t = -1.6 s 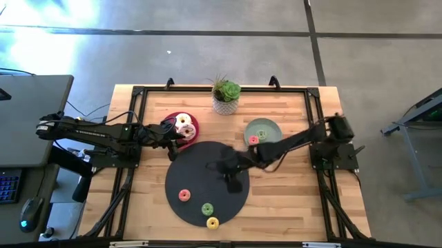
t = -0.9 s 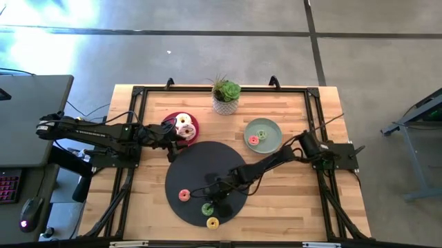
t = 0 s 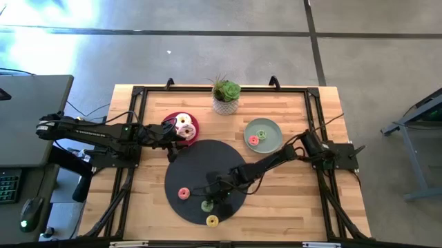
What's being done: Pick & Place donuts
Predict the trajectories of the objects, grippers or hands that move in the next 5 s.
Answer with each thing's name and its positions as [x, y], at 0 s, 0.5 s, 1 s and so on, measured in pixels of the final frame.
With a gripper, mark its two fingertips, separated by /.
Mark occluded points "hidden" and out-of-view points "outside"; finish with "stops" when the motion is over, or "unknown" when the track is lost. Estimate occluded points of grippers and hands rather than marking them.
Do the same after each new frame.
small green donut: [207, 205] hidden hidden hidden hidden hidden hidden hidden [252, 126] stops
small pink donut: [253, 140] hidden hidden [257, 132] hidden hidden hidden hidden hidden hidden [253, 136]
robot's left gripper: [186, 139]/[188, 145] [186, 139]/[188, 145] [186, 139]/[188, 145] [186, 139]/[188, 145] [186, 139]/[188, 145] [186, 138]/[188, 144] [186, 141]/[188, 146] [186, 151]/[187, 156] [190, 180]/[187, 186] [185, 188]/[183, 194] [187, 187]/[187, 190]
robot's right gripper: [207, 204]/[207, 203] [234, 159]/[234, 159] [252, 131]/[252, 131] [249, 127]/[249, 127] [254, 115]/[254, 115] [253, 120]/[253, 120] [254, 122]/[255, 120] [250, 125]/[253, 118] [233, 149]/[234, 141] [227, 167]/[226, 159] [226, 167]/[225, 158]

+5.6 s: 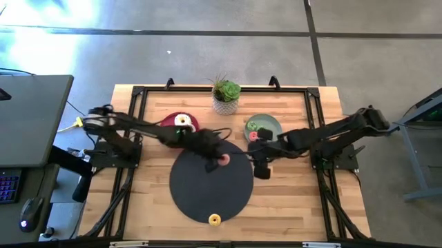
small pink donut: [223, 159] [240, 161] [242, 160] [242, 161] [242, 161] [253, 153] [263, 145] [270, 139] [264, 137] hidden [261, 140]
robot's left gripper: [223, 157]/[223, 158] [240, 159]/[240, 159] [242, 157]/[242, 157] [242, 158]/[242, 159] [242, 159]/[242, 159] [241, 159]/[242, 160] [242, 147]/[244, 151] [241, 156]/[241, 160] [222, 146]/[222, 152] [211, 149]/[211, 155] [198, 148]/[199, 154]
robot's right gripper: [248, 162]/[249, 154] [248, 166]/[246, 158] [245, 167]/[243, 163] [245, 167]/[243, 163] [245, 168]/[243, 162] [242, 163]/[242, 162] [254, 161]/[254, 161] [268, 142]/[268, 142] [262, 139]/[262, 138] [260, 143]/[260, 138] [239, 163]/[238, 154]

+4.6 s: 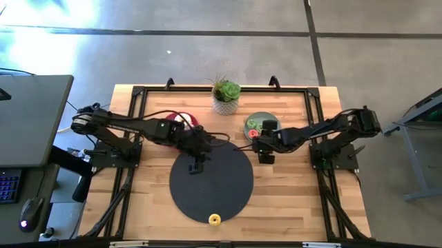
small yellow donut: [215, 220] [215, 220] [215, 220] [216, 220] [217, 220] hidden hidden hidden hidden hidden [269, 134]
robot's left gripper: [210, 151]/[210, 158] [191, 143]/[193, 149] [186, 138]/[188, 144] [187, 144]/[189, 150] [187, 145]/[189, 150] [187, 145]/[189, 150] [187, 145]/[189, 151] [187, 144]/[190, 150] [187, 144]/[189, 149] [174, 138]/[177, 143] [163, 132]/[163, 139]
robot's right gripper: [259, 144]/[260, 137] [232, 174]/[230, 165] [217, 207]/[213, 199] [214, 222]/[211, 214] [217, 221]/[215, 217] [222, 196]/[222, 195] [269, 138]/[269, 138] [270, 135]/[270, 134] [268, 134]/[270, 130] [268, 138]/[272, 131] [263, 140]/[263, 131]

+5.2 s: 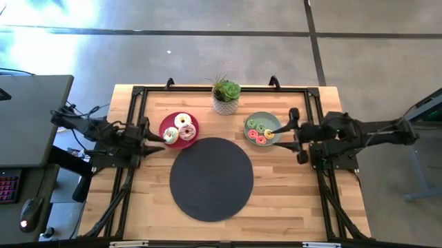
robot's left gripper: [166, 141]/[165, 147] [166, 139]/[165, 146] [172, 146]/[171, 152] [174, 149]/[173, 155] [175, 152]/[174, 158] [175, 152]/[174, 158] [175, 152]/[174, 158] [175, 152]/[174, 159] [175, 152]/[174, 159] [176, 146]/[175, 152] [174, 140]/[174, 146]
robot's right gripper: [272, 143]/[270, 134] [284, 140]/[283, 131] [279, 144]/[278, 135] [277, 146]/[276, 138] stops

